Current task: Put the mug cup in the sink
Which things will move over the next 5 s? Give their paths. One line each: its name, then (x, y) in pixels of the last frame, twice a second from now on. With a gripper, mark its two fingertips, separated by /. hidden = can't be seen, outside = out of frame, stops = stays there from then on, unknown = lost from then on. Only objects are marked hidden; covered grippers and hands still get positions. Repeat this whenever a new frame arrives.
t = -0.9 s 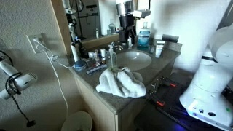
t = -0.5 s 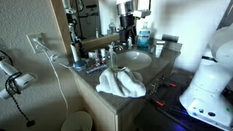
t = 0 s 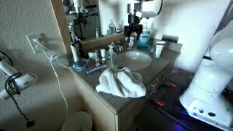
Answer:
gripper: (137, 40)/(128, 42) (138, 39)/(129, 39) (136, 40)/(128, 41) (138, 41)/(129, 42) (138, 44)/(129, 45) (136, 44)/(127, 45) (134, 44)/(129, 44) (132, 45)/(131, 45) (131, 45)/(130, 45) (129, 42)/(128, 42) (133, 42)/(132, 42)

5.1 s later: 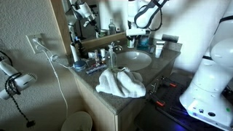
white and green mug: (131, 42) (134, 49) (134, 56) (130, 59) (125, 61) (122, 62) stops
gripper: (134, 43)/(133, 43) (137, 50)/(136, 50) (138, 56)/(137, 56) (133, 60)/(132, 60) (127, 61)/(126, 61) (124, 63)/(123, 63) (124, 63)/(123, 63) (126, 62)/(120, 63) (126, 60)/(118, 61) (125, 57)/(116, 57) (126, 49)/(117, 50)

